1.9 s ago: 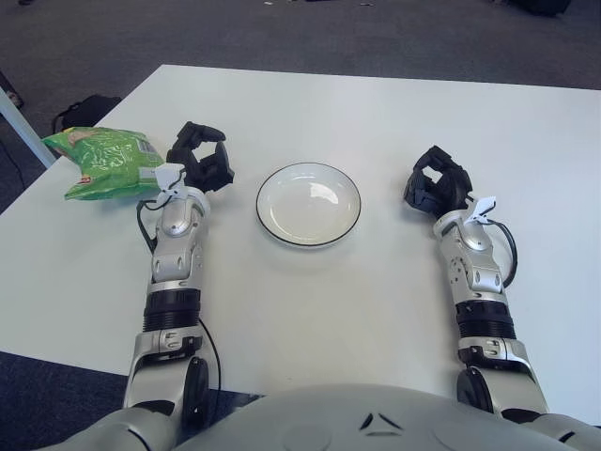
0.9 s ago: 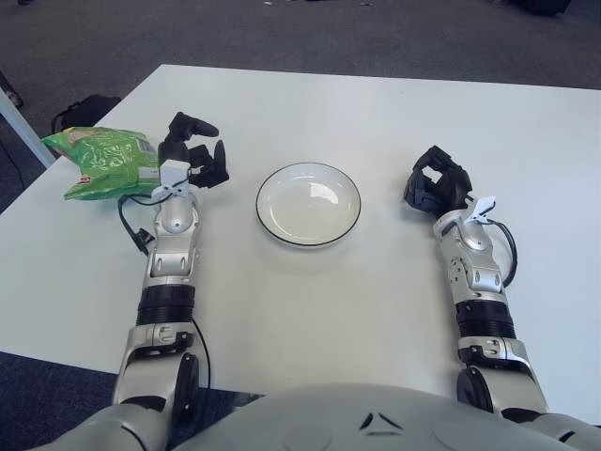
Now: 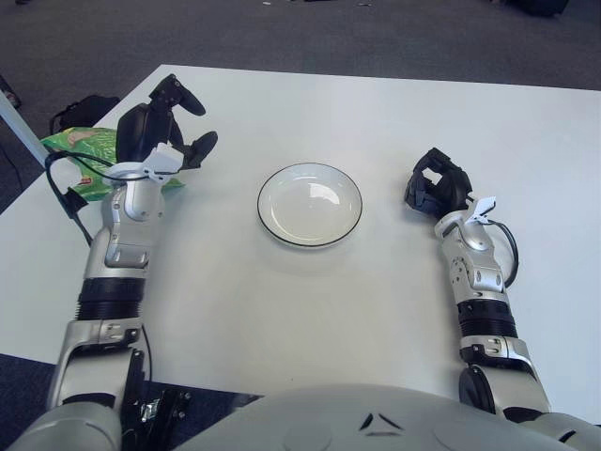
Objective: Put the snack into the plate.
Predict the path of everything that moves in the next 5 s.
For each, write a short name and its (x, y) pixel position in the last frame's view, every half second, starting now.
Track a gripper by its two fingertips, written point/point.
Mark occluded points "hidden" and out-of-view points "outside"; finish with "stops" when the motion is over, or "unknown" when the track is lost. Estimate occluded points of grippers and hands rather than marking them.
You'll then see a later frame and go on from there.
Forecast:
green chip bag: (112, 164) (112, 164) (112, 164) (112, 164) (112, 164) (110, 164) (107, 164) (110, 162) (123, 159) (135, 155) (135, 155)
left gripper: (216, 133)/(204, 113) (178, 130)/(168, 96) (151, 130)/(140, 91) (134, 148)/(129, 102) (119, 157)/(119, 110) (107, 164)/(114, 116) (98, 173)/(111, 123) (102, 181)/(119, 128) (128, 186)/(144, 131) (153, 192)/(169, 134) (188, 185)/(206, 126)

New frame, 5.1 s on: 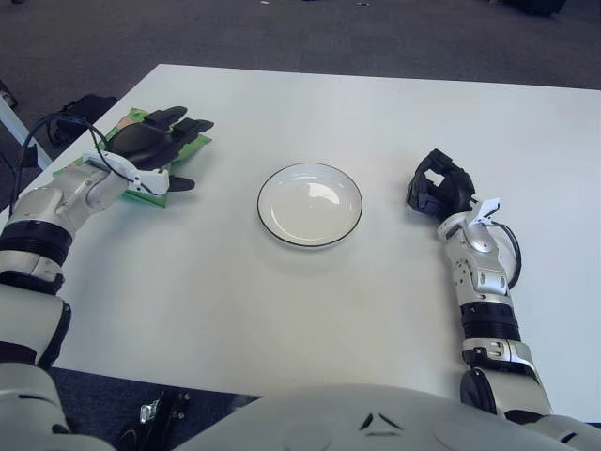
green chip bag: (135, 155) (135, 155) (135, 155) (135, 155) (135, 155) (136, 155) (138, 154) (140, 153) (160, 153) (184, 152) (203, 153)
left gripper: (194, 184)/(213, 124) (202, 188)/(222, 128) (212, 183)/(230, 122) (199, 162)/(193, 104) (186, 147)/(153, 97) (176, 151)/(132, 111) (179, 155)/(134, 116) (182, 159)/(137, 122) (193, 163)/(159, 124) (205, 167)/(187, 125) (214, 173)/(208, 129)

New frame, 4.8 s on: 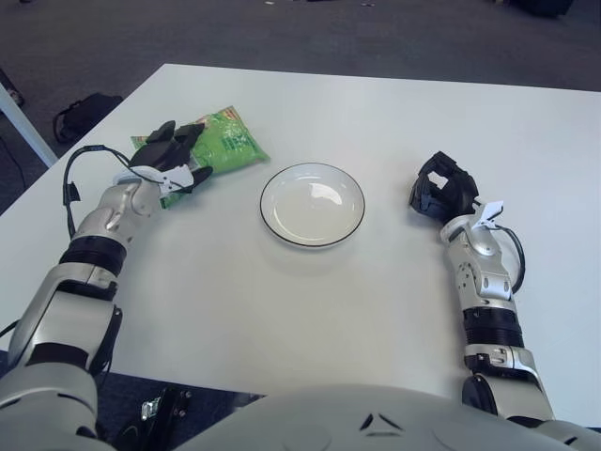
green chip bag: (199, 152) (209, 155) (215, 157) (210, 151) (210, 151) (210, 151) (210, 151) (209, 149) (205, 144) stops
left gripper: (212, 169)/(204, 126) (216, 178)/(216, 133) (220, 185)/(223, 135) (219, 170)/(208, 106) (228, 155)/(194, 70) (238, 158)/(200, 72) (243, 164)/(209, 83) (242, 172)/(215, 101) (238, 172)/(211, 109) (237, 169)/(214, 112) (230, 165)/(209, 115)

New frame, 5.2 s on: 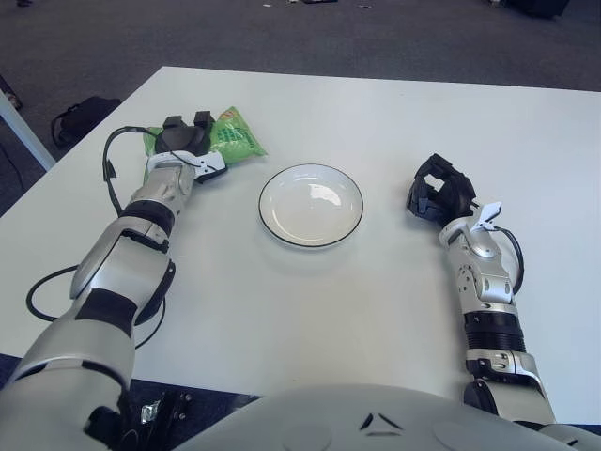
green chip bag: (200, 143) (196, 143) (215, 130) (250, 108) (288, 129) (322, 158) (328, 184) (328, 197) (328, 206) (327, 212) (325, 216)
left gripper: (226, 163)/(207, 116) (221, 162)/(199, 113) (230, 150)/(218, 100) (258, 130)/(252, 77) (281, 155)/(294, 100) (303, 178)/(331, 119) (311, 202)/(339, 149) (311, 215)/(340, 166) (310, 226)/(342, 179) (310, 236)/(343, 190) (308, 245)/(348, 193)

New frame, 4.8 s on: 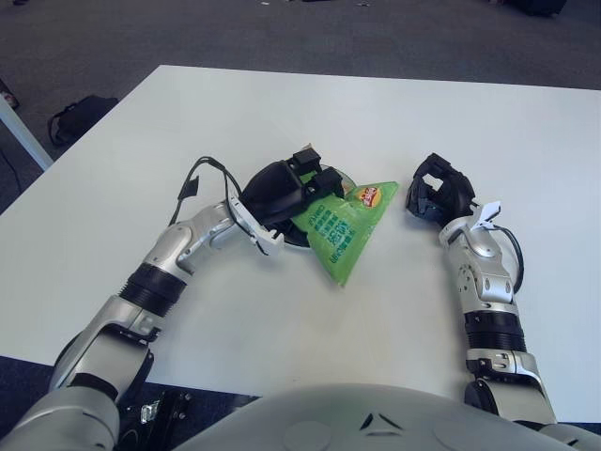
green chip bag: (325, 212) (326, 222) (326, 227) (325, 225) (323, 219) (320, 217) (314, 218) (308, 221) (303, 224) stops
left gripper: (309, 241)/(343, 195) (306, 252)/(355, 192) (302, 260)/(361, 189) (303, 260)/(358, 180) (307, 251)/(357, 163) (302, 242)/(350, 149) (292, 233)/(335, 137) (271, 231)/(314, 135) (247, 233)/(291, 138) (227, 227)/(269, 136) (224, 216)/(250, 124)

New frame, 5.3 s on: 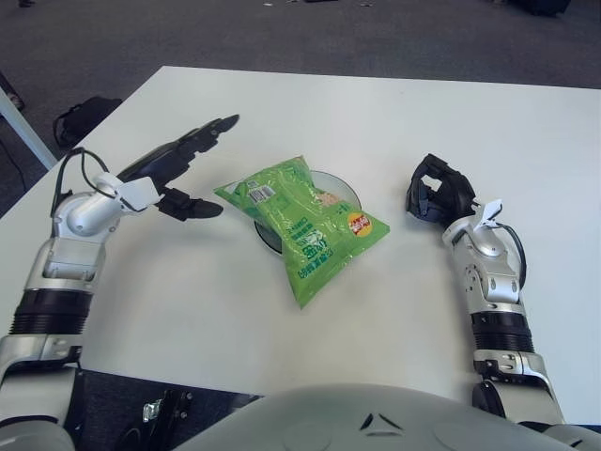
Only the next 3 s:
left gripper: (223, 209)/(239, 116) (213, 190)/(205, 133) (204, 154)/(193, 132) (201, 154)/(208, 145) (203, 161)/(214, 155) (205, 165)/(215, 158) (208, 167)/(217, 159)

